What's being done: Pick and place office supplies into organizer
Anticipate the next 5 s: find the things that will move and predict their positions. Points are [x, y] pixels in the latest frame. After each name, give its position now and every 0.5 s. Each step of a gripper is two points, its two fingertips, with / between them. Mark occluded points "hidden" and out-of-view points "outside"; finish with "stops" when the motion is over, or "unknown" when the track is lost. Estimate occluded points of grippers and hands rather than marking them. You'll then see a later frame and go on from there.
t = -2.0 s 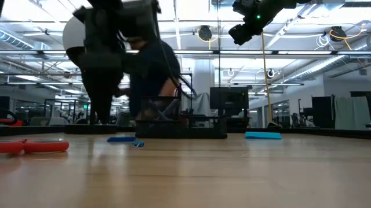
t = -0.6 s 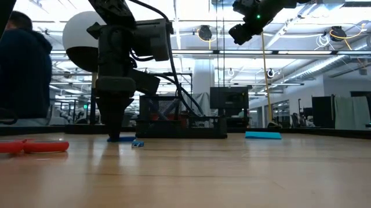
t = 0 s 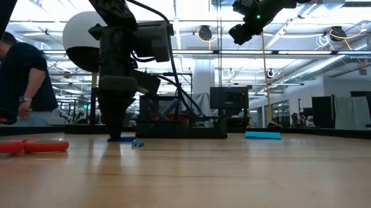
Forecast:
flat dark blue eraser: [122, 139] [123, 139] [124, 139] [124, 139] [126, 137] [137, 128] [150, 111] [155, 102] [158, 103] [156, 117] [153, 131]
robot's left gripper: [119, 140]/[121, 142] [120, 140]/[122, 142] [124, 140]/[126, 141] [125, 140]/[126, 141] [125, 139]/[126, 140] [131, 133]/[131, 133] [151, 107]/[151, 108] [154, 97]/[154, 99] [157, 101]/[158, 103] [157, 100]/[157, 105] [157, 102]/[156, 107]

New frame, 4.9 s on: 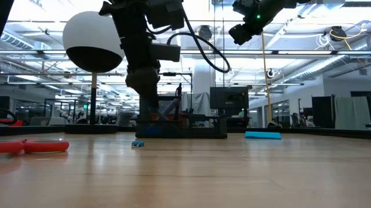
small blue binder clip: [137, 144] [137, 144] [137, 144] [137, 144] [137, 144] [137, 144] [137, 144] [137, 144] [137, 144] [133, 144] [128, 145]
robot's left gripper: [157, 100]/[157, 106] [149, 102]/[139, 106] [146, 103]/[125, 107] [148, 126]/[127, 130] [155, 124]/[136, 129] [152, 130]/[133, 134] [152, 136]/[132, 141] [150, 140]/[129, 144] [138, 154]/[117, 156] [125, 156]/[102, 157] [125, 157]/[103, 157]

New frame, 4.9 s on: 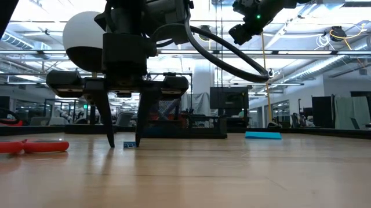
small blue binder clip: [129, 144] [122, 145] [122, 145] [159, 135] [169, 124] [169, 118] [165, 120] [164, 129] [161, 132] stops
robot's left gripper: [123, 157]/[100, 157] [118, 157]/[112, 157] [128, 152]/[122, 153] [162, 133]/[158, 134] [169, 119]/[166, 120] [168, 114]/[166, 116] [166, 115]/[164, 117] [169, 112]/[161, 120] [169, 107]/[159, 115] [152, 88]/[141, 91] [131, 81]/[116, 83]

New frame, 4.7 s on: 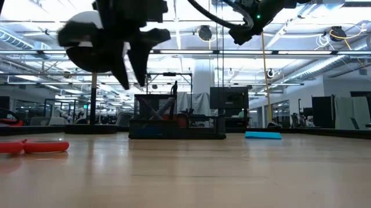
red-handled scissors: [30, 146] [30, 146] [30, 146] [30, 146] [31, 146] [34, 147] [52, 136] [103, 105] [141, 26] [162, 17] [155, 29]
robot's left gripper: [144, 85]/[131, 88] [115, 82]/[98, 83] [88, 111]/[67, 113] [74, 128]/[49, 132] [79, 143]/[58, 149] [75, 146]/[74, 146] [85, 139]/[84, 139] [131, 106]/[131, 106] [165, 16]/[165, 16] outside [157, 8]/[157, 8]

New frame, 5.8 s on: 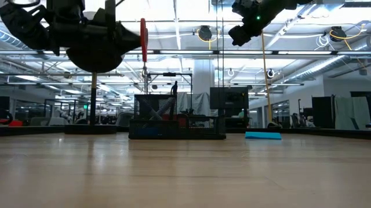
red-handled scissors: [144, 49] [141, 65] [142, 65] [143, 65] [143, 64] [143, 62] [145, 67] [148, 72] [157, 82] [166, 92] [170, 96]
robot's left gripper: [148, 40]/[148, 40] [145, 57]/[145, 56] [146, 59]/[147, 57] [146, 57]/[147, 55] [147, 56]/[147, 54] [147, 53]/[148, 51] [147, 56]/[148, 54] [147, 57]/[148, 53] [147, 49]/[149, 42] [148, 53]/[150, 47] [148, 53]/[150, 47]

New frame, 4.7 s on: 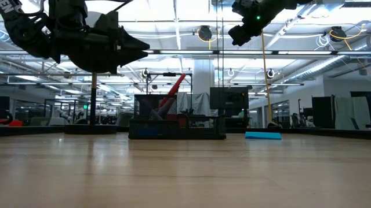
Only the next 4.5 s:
robot's left gripper: [148, 53]/[150, 46] [153, 41]/[154, 35] [164, 38]/[166, 33] [164, 40]/[166, 34] [164, 40]/[166, 35] [164, 43]/[166, 37] [162, 45]/[165, 40] stops
robot's right gripper: [234, 42]/[237, 41] [234, 42]/[237, 41] [233, 42]/[236, 40] [229, 56]/[231, 56] [251, 88]/[250, 87] [265, 110]/[261, 108] [282, 117]/[268, 110] [282, 130]/[269, 116] [278, 131]/[267, 117] [276, 136]/[264, 122]

